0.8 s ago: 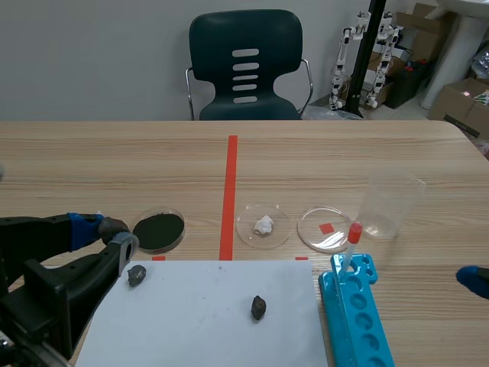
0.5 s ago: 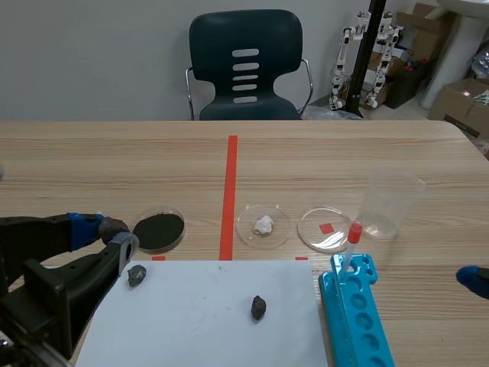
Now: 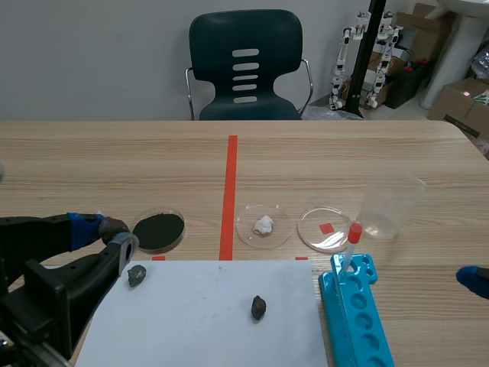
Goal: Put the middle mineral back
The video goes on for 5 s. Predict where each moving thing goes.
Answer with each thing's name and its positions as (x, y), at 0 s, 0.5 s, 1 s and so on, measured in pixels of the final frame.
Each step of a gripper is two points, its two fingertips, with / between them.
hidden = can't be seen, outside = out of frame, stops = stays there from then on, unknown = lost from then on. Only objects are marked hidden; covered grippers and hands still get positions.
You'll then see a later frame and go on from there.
dark brown mineral stone: (114, 232) (132, 205) (164, 226) (192, 247) (198, 267) (200, 277) (207, 272) stops
robot's left gripper: (92, 221)/(109, 230) (114, 194)/(128, 204) (156, 210)/(167, 218) (181, 247)/(191, 253) (185, 264)/(195, 269) (185, 272)/(194, 277) (170, 261)/(213, 283) (172, 241)/(218, 268) stops

